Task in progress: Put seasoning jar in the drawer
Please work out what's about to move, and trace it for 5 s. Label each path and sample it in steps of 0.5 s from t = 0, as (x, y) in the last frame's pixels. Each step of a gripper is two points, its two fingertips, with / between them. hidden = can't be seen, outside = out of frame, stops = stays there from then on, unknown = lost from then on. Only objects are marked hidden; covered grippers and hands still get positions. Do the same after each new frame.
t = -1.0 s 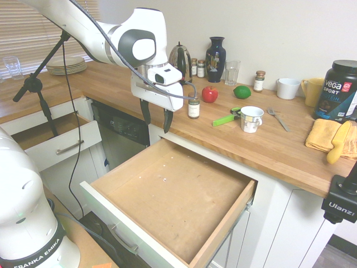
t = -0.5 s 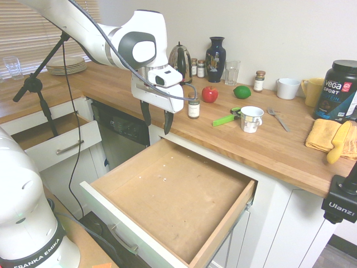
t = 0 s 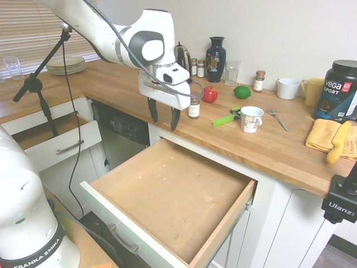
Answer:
seasoning jar with white label: (194, 107) (194, 107) (194, 107) (194, 107) (194, 107) (194, 104) (194, 101) (194, 97) (182, 101) (174, 115) (167, 138)
gripper: (175, 129)/(158, 121) (187, 120)/(171, 114) (196, 118)/(180, 112) (202, 115)/(186, 110) (203, 116)/(187, 111) (199, 115)/(190, 112) (199, 114)/(192, 112) (198, 107)/(190, 105) (186, 112)/(179, 109) (179, 126)/(171, 123) (173, 152)/(165, 148)

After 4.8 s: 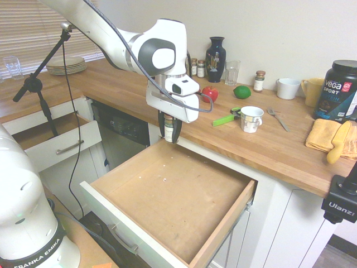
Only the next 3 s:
seasoning jar with white label: (170, 127) (163, 156) (166, 173) (168, 182) (170, 187) stops
gripper: (175, 140)/(167, 136) (168, 167)/(161, 162) (170, 183)/(163, 178) (173, 192)/(165, 187) (172, 198)/(165, 192) (173, 198)/(166, 192) (177, 197)/(165, 188)

